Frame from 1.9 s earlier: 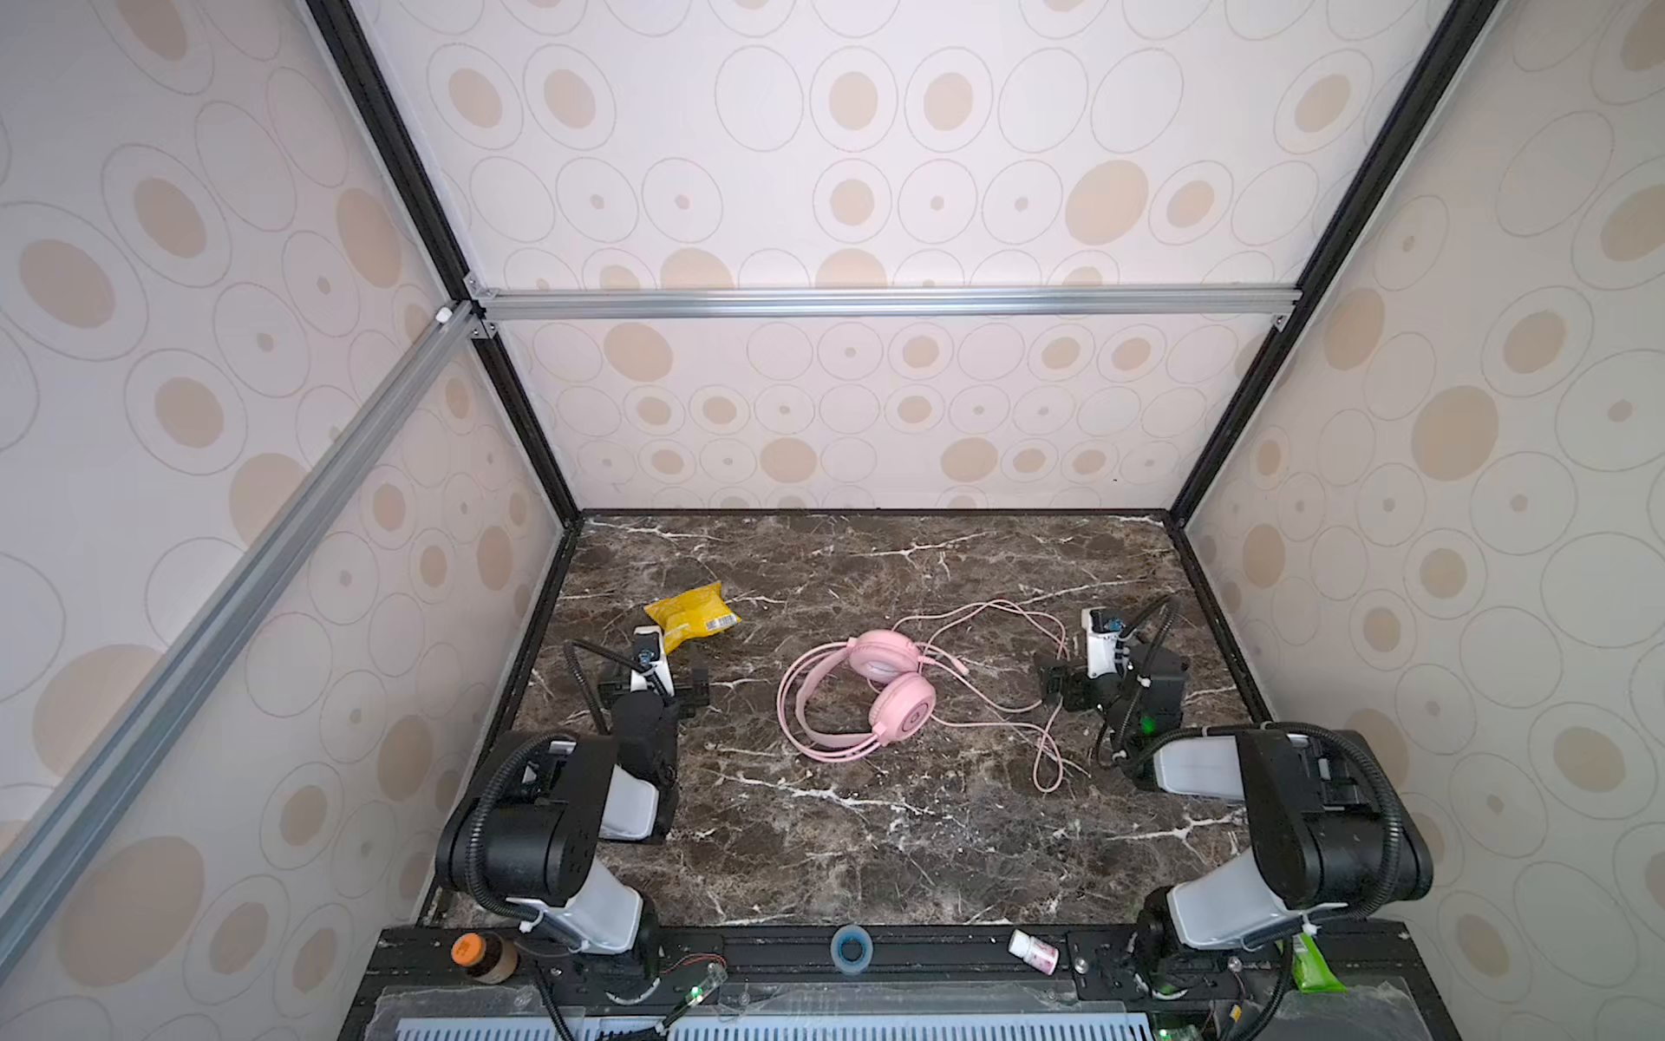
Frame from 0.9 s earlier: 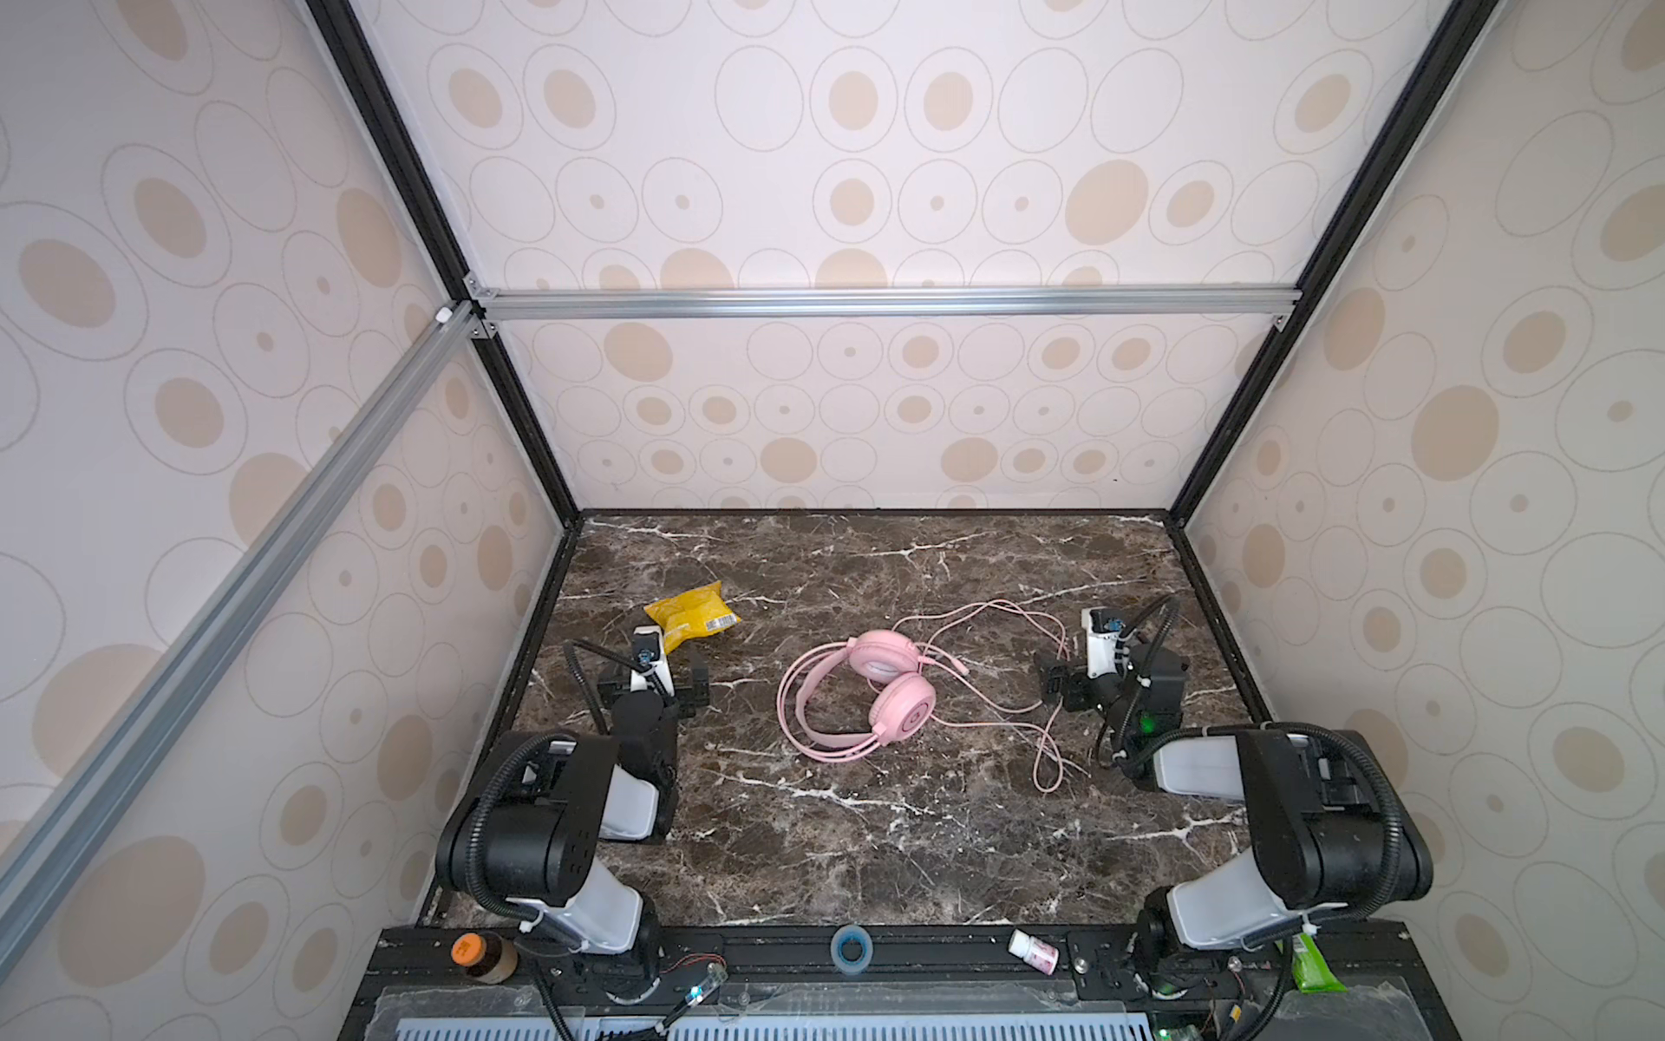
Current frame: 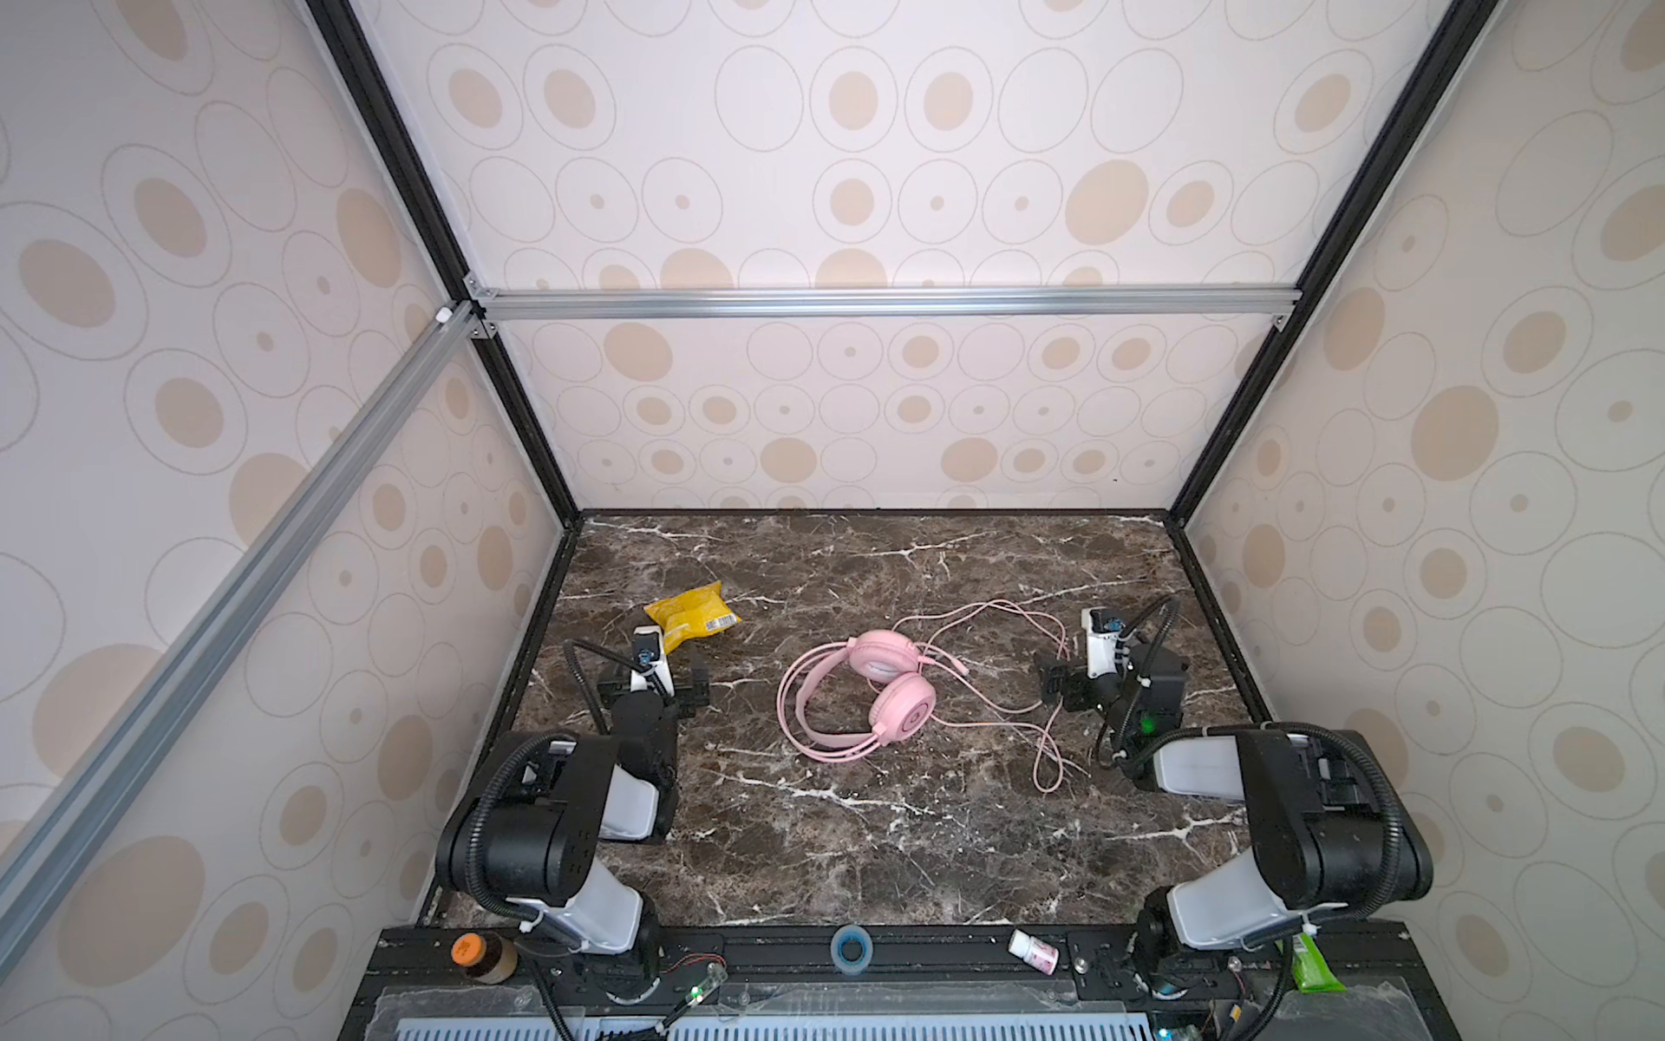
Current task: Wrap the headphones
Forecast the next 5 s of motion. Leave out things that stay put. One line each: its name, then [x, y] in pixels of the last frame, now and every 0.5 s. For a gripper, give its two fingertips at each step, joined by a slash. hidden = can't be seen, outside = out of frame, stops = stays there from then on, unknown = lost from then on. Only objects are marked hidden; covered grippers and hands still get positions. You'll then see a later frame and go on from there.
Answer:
robot's left gripper: [626, 653]/[690, 646] [626, 653]/[690, 646] [626, 652]/[690, 646] [632, 608]/[702, 595] [712, 607]/[776, 595] [756, 650]/[815, 639] [752, 689]/[807, 666] [736, 727]/[788, 694] [744, 731]/[796, 698] [758, 706]/[813, 681] [758, 715]/[814, 700]
robot's right gripper: [1036, 656]/[1091, 646] [1036, 656]/[1091, 646] [1036, 656]/[1091, 646] [1055, 650]/[1114, 650] [1096, 591]/[1161, 611] [1004, 540]/[1071, 533] [903, 602]/[954, 577] [851, 655]/[891, 626] [846, 644]/[888, 614] [856, 616]/[902, 599] [904, 603]/[952, 600]

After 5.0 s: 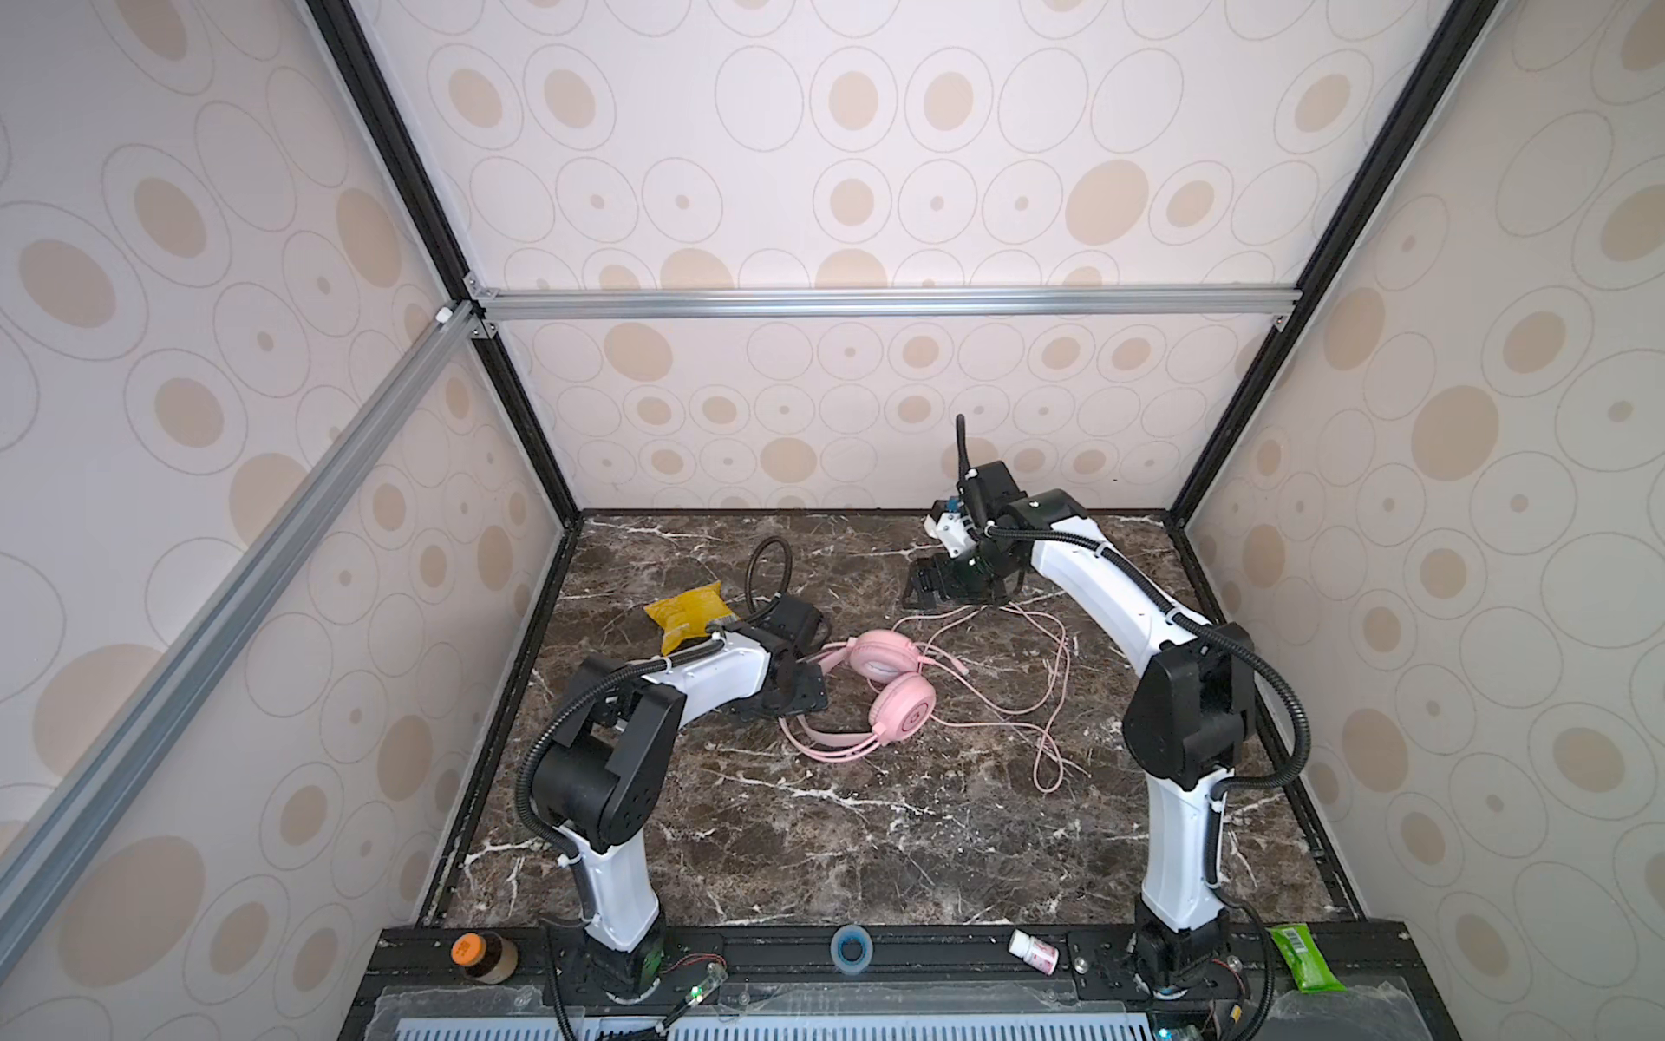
pink wired headphones: [861, 695] [862, 695] [865, 693] [869, 680] [869, 642] [855, 585] [841, 527] [828, 472] [821, 422] [814, 372] [817, 364]
robot's left gripper: [758, 715]/[814, 700] [777, 712]/[814, 703] [786, 705]/[801, 702] [786, 683]/[789, 682] [788, 625]/[790, 625] [750, 574]/[752, 574] [733, 535]/[735, 535] [736, 490]/[738, 489] [731, 462]/[733, 461] [731, 425]/[732, 423] [736, 419]/[737, 417]
robot's right gripper: [904, 603]/[952, 600] [911, 593]/[958, 593] [926, 582]/[974, 583] [945, 578]/[994, 573] [960, 595]/[1008, 585] [989, 576]/[1029, 581] [979, 610]/[1016, 605] [954, 598]/[989, 576] [948, 598]/[979, 575] [932, 598]/[962, 578] [915, 609]/[942, 584]

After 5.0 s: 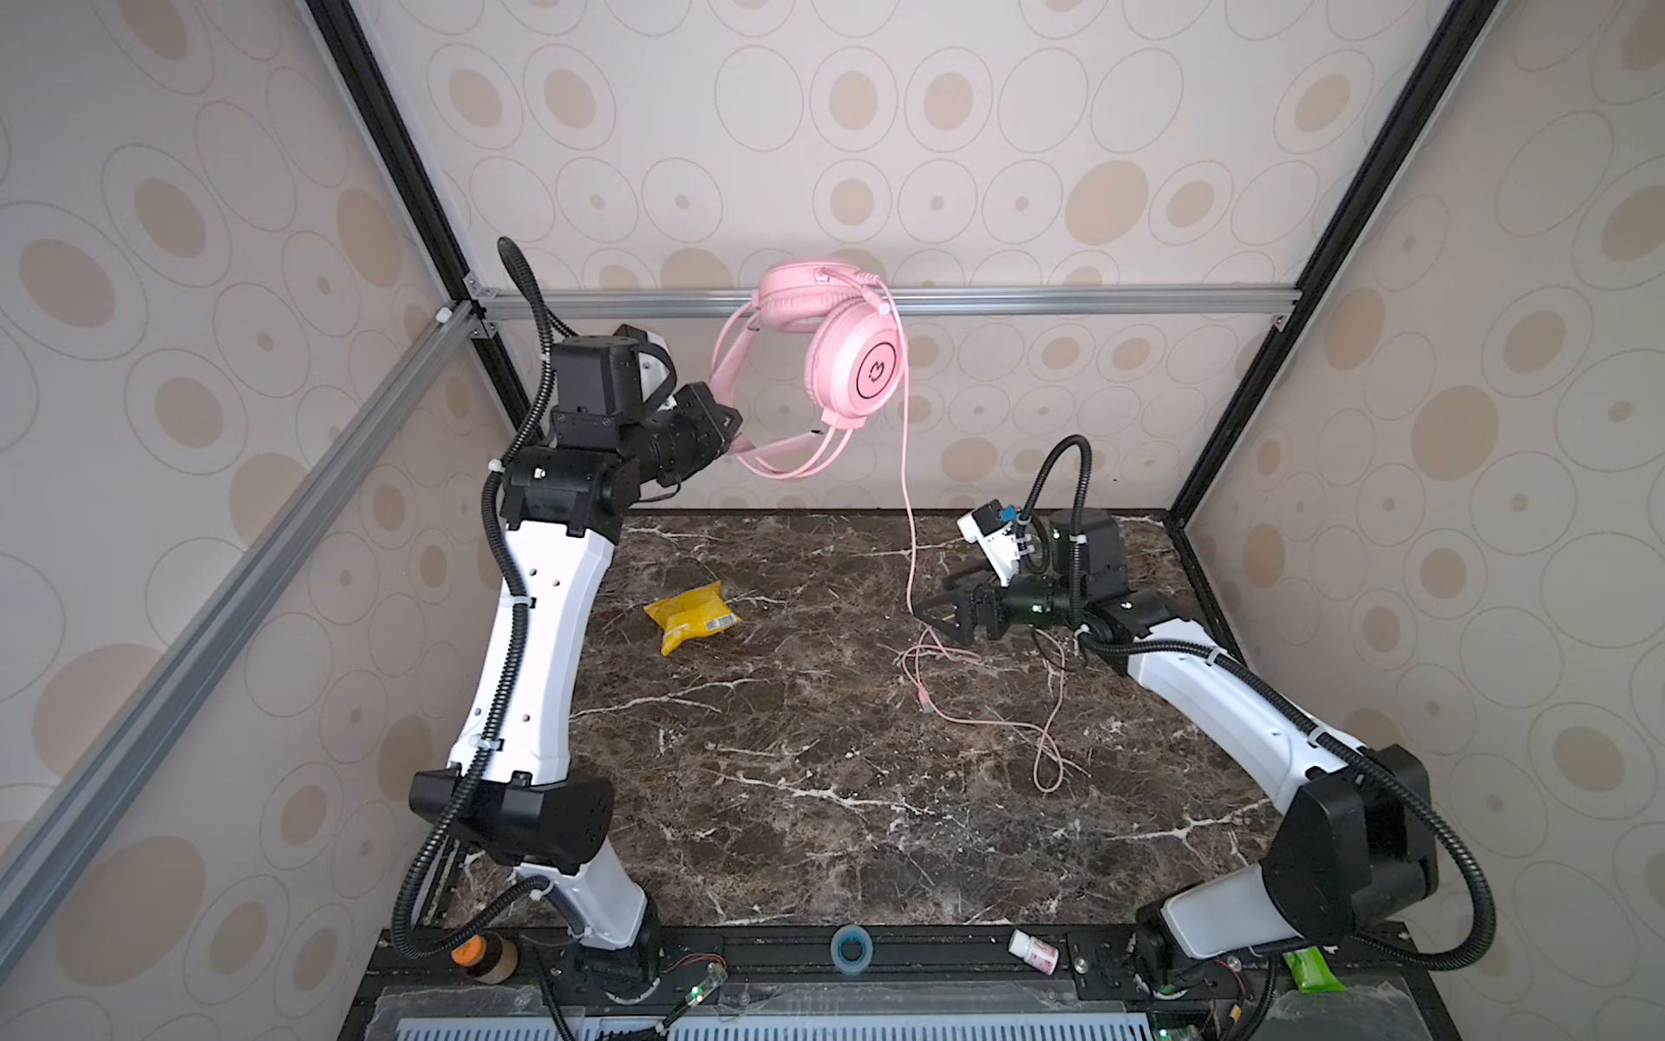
pink wired headphones: [817, 364] [809, 354] [811, 352] [810, 355] [803, 360] [800, 363] [794, 368] [786, 371] [785, 371] [801, 358] [801, 330]
robot's left gripper: [736, 419]/[737, 417] [731, 414]/[732, 412] [738, 415]/[739, 414] [741, 416]/[742, 414] [734, 422]/[735, 421] [733, 421]/[734, 419] [733, 433]/[734, 432] [707, 436]/[708, 434] [718, 439]/[719, 438] [741, 431]/[743, 429] [744, 407]/[745, 406]
robot's right gripper: [915, 609]/[942, 584] [920, 627]/[946, 599] [912, 626]/[937, 602] [912, 625]/[923, 613] [919, 627]/[927, 619] [919, 628]/[928, 620] [925, 627]/[925, 627] [932, 640]/[932, 640] [931, 662]/[956, 632] [920, 636]/[950, 605] [910, 626]/[931, 603]

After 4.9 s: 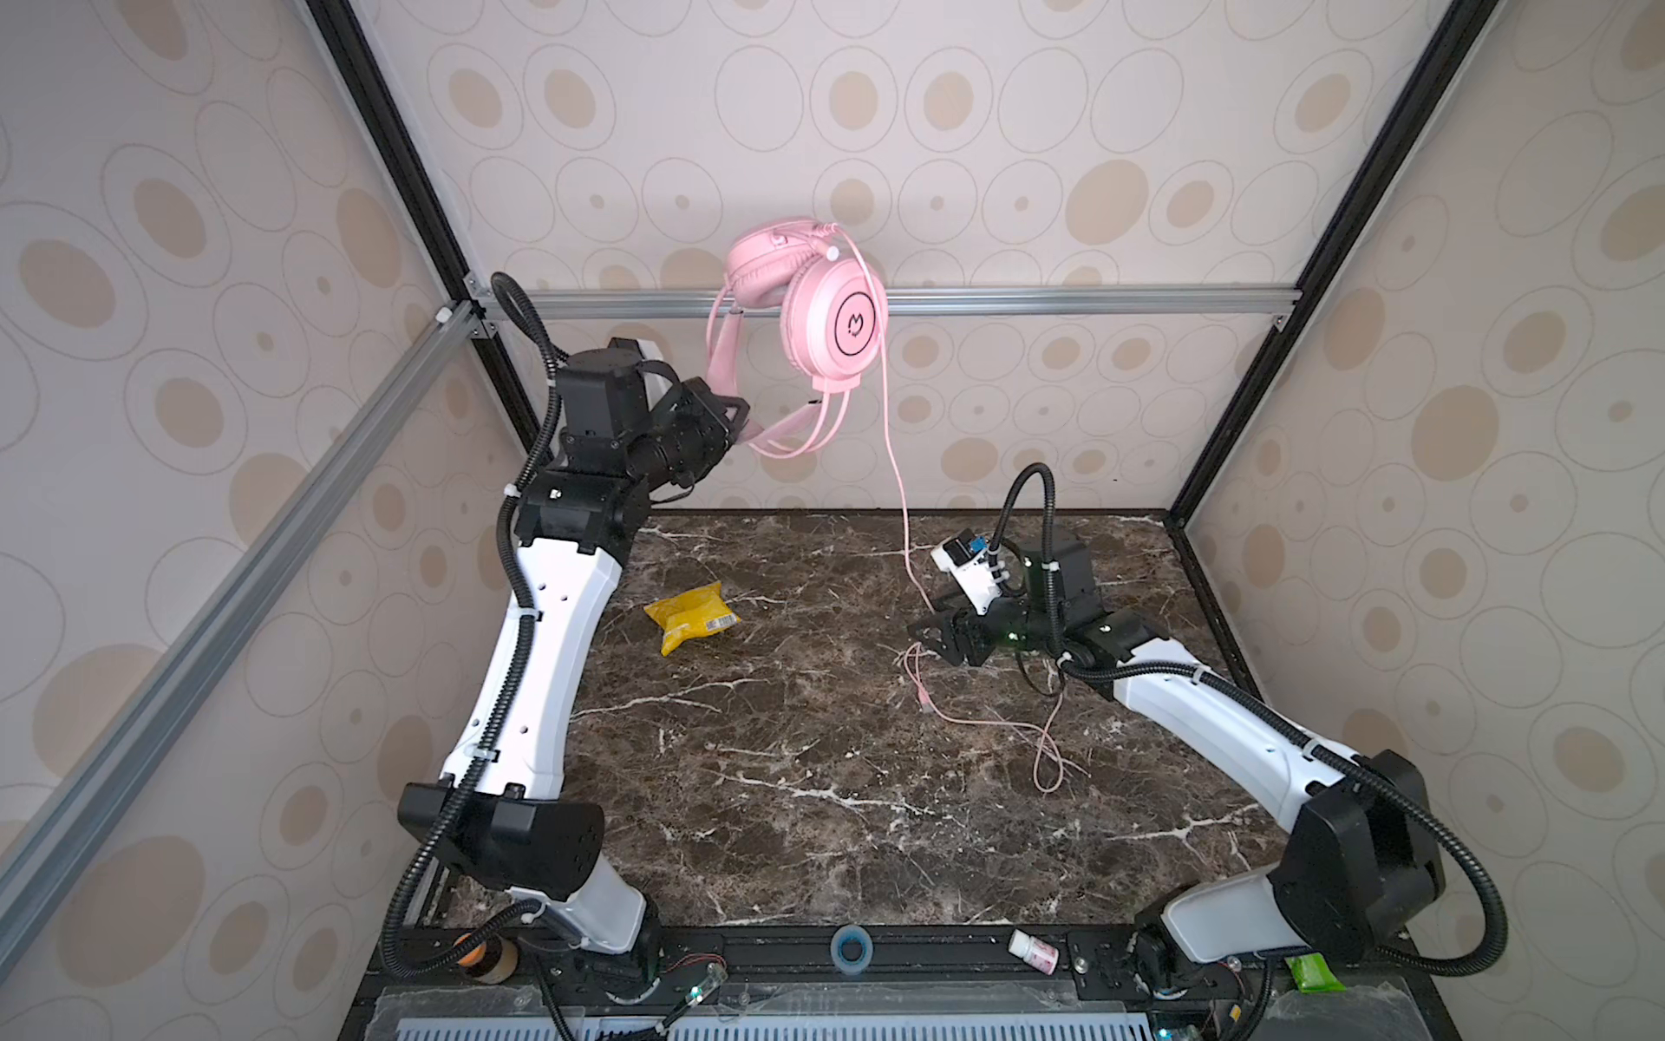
pink wired headphones: [801, 331] [799, 325] [800, 324] [796, 323] [782, 331] [790, 331] [795, 333] [803, 335] [804, 315] [797, 288] [794, 278]
robot's left gripper: [743, 407]/[745, 405] [747, 408]/[748, 407] [748, 410]/[748, 409] [748, 410]/[749, 409] [732, 413]/[733, 411] [736, 415]/[737, 414] [744, 415]/[745, 413] [752, 416]/[753, 415] [762, 404]/[763, 402] [761, 377]/[762, 375] [763, 375]/[764, 374]
robot's right gripper: [910, 627]/[932, 605] [911, 615]/[925, 600] [917, 603]/[917, 603] [932, 611]/[932, 611] [962, 650]/[962, 650] [944, 630]/[944, 630] [945, 617]/[945, 617] [969, 596]/[970, 595] [941, 582]/[948, 575] [919, 582]/[939, 559] [892, 574]/[910, 550]

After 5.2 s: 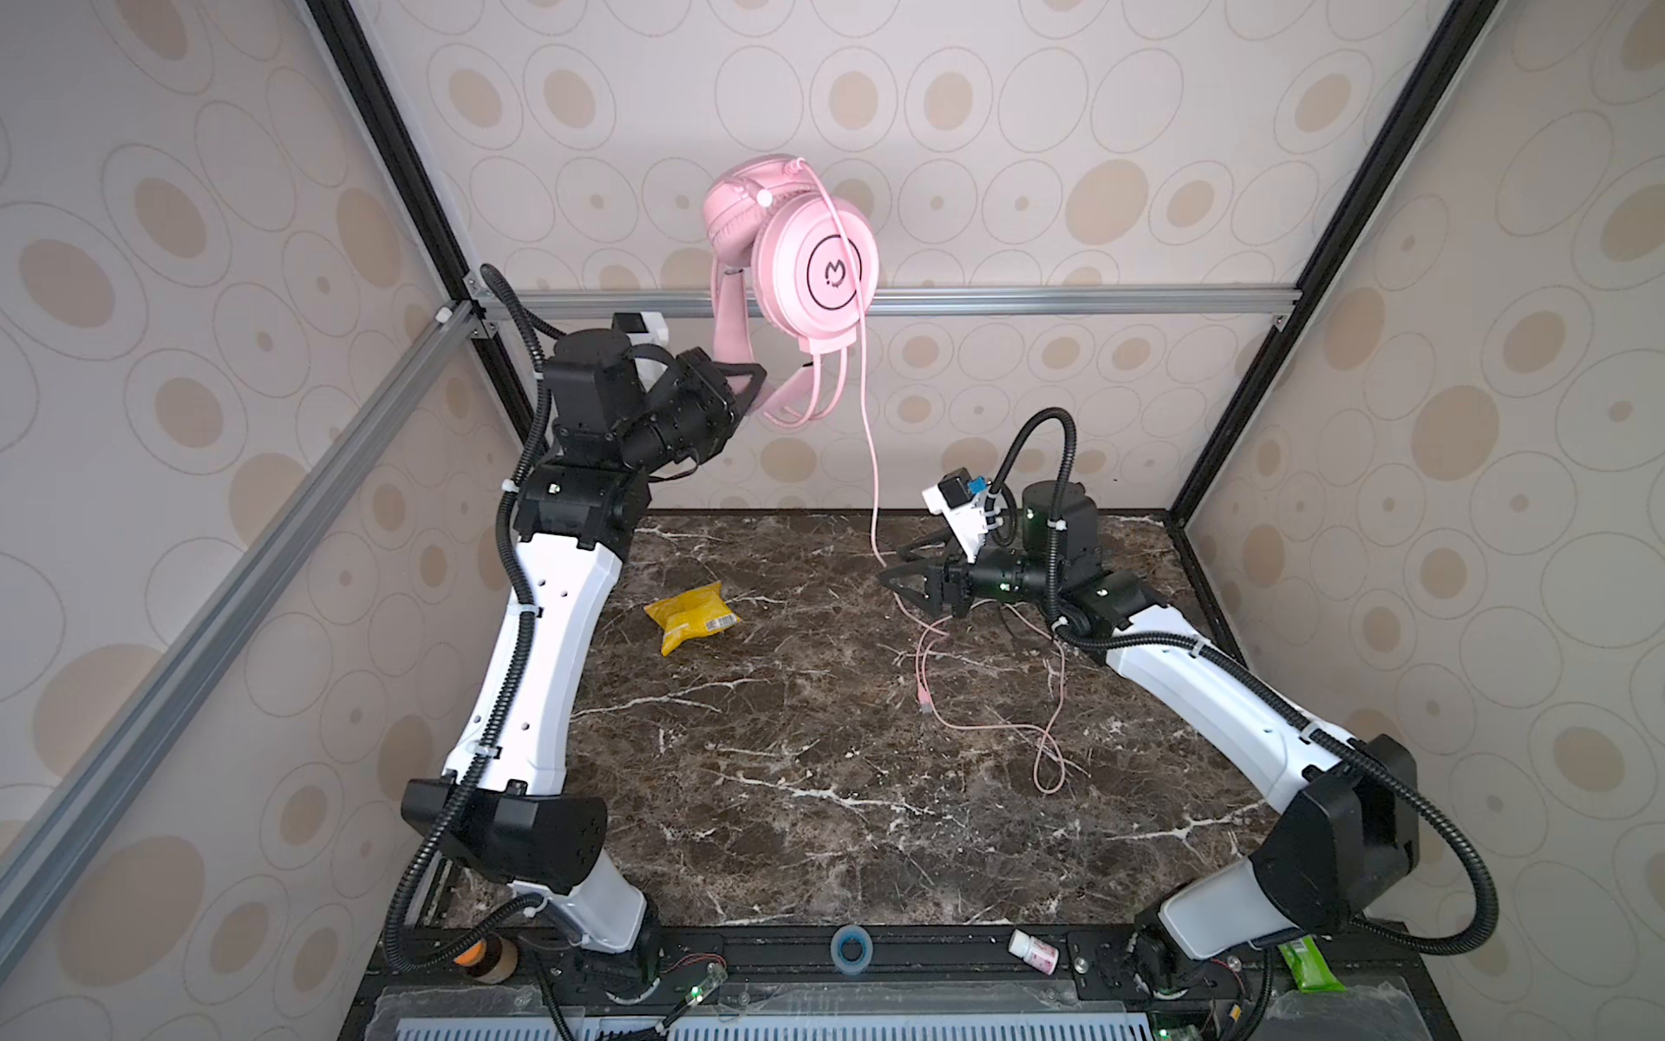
pink wired headphones: [794, 278] [796, 281] [798, 289] [809, 326] [817, 370] [822, 433] [841, 480] [896, 537] [913, 578] [950, 604] [999, 625]
robot's left gripper: [764, 375]/[765, 374] [766, 378]/[767, 376] [765, 376]/[766, 374] [776, 383]/[776, 381] [735, 424]/[737, 422] [712, 450]/[714, 450] [764, 474]/[766, 474] [809, 505]/[811, 505] [834, 536]/[836, 536] [875, 548]/[877, 549] [923, 538]/[924, 539]
robot's right gripper: [881, 576]/[897, 554] [884, 574]/[889, 565] [900, 577]/[900, 577] [954, 560]/[954, 560] [1036, 498]/[1037, 498] [1064, 481]/[1064, 481] [1141, 474]/[1141, 474] [1084, 460]/[1085, 460] [1054, 383]/[1055, 383] [999, 365]/[999, 365] [988, 381]/[988, 381]

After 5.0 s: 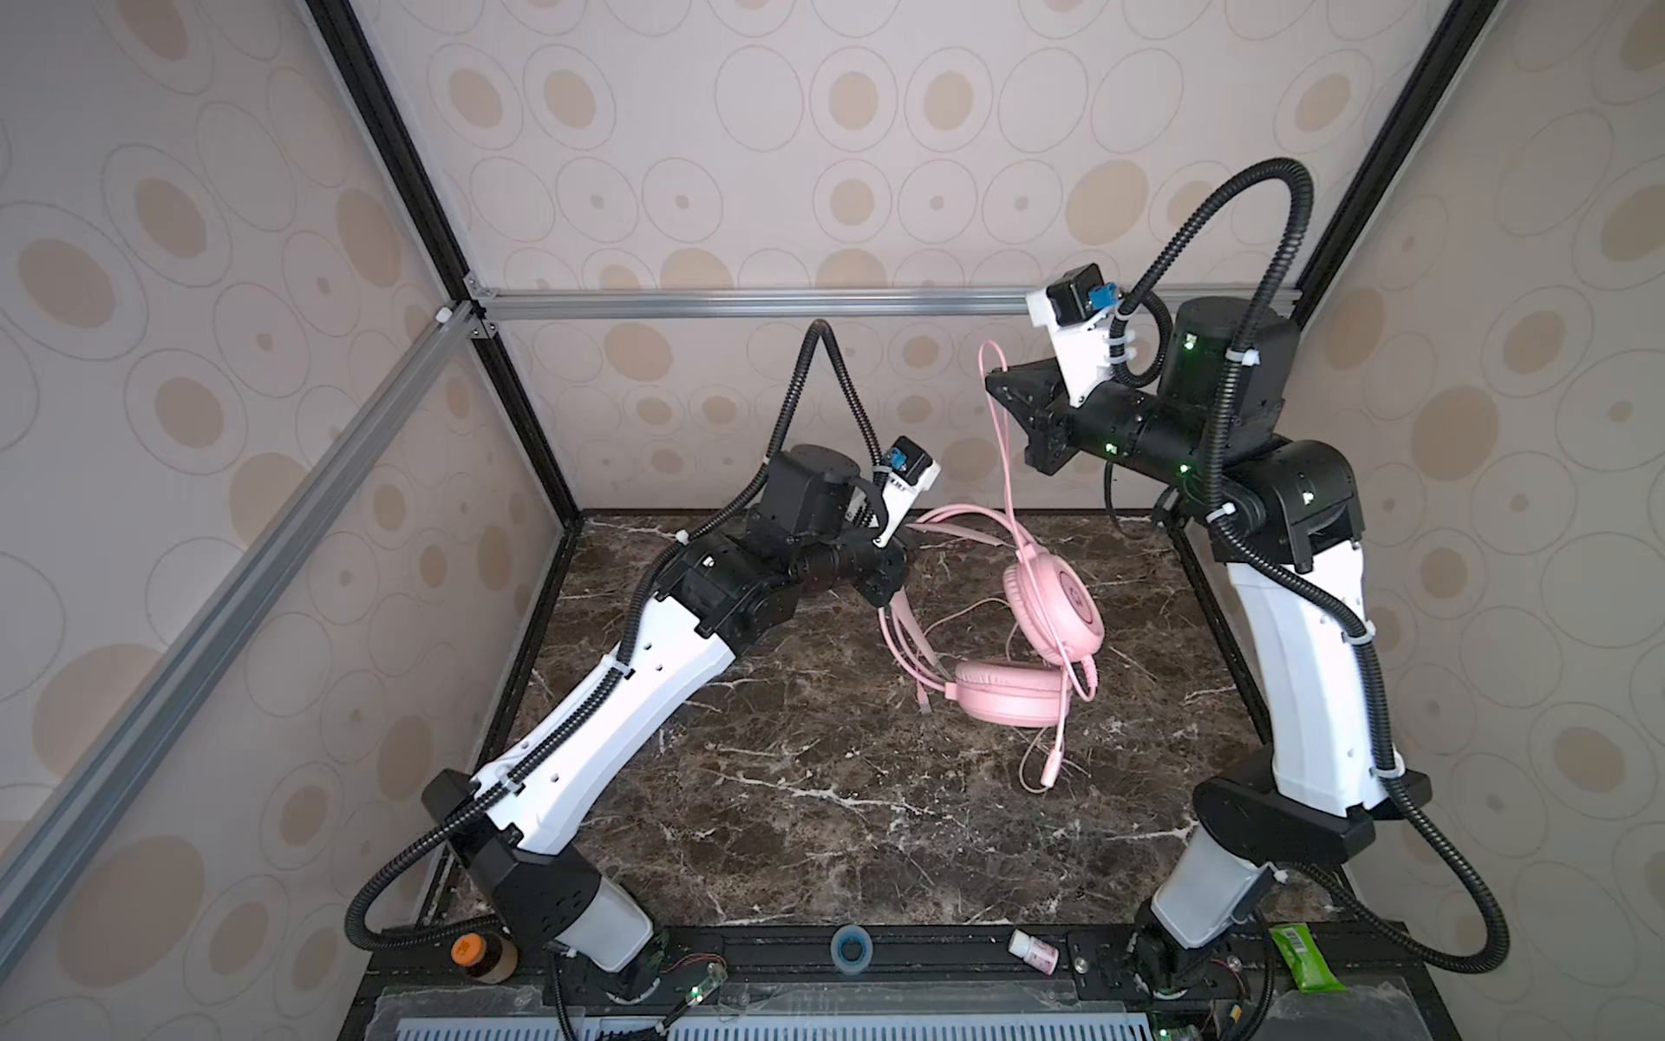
pink wired headphones: [999, 625] [1022, 617] [1004, 593] [978, 504] [934, 432] [905, 377] [890, 380] [887, 384] [886, 411] stops
robot's left gripper: [923, 538]/[924, 539] [943, 530]/[944, 531] [911, 506]/[912, 507] [889, 466]/[890, 466] [840, 442]/[841, 442] [810, 419]/[812, 418] [788, 423]/[790, 422] [768, 408]/[770, 406] [760, 414]/[763, 414] [768, 415]/[770, 415] [765, 393]/[767, 393]
robot's right gripper: [988, 381]/[988, 381] [990, 419]/[991, 418] [989, 449]/[989, 449] [985, 472]/[986, 472] [974, 478]/[974, 478] [964, 475]/[964, 475] [946, 503]/[947, 503] [936, 518]/[936, 518] [917, 533]/[917, 533] [896, 533]/[896, 533] [887, 518]/[887, 518]

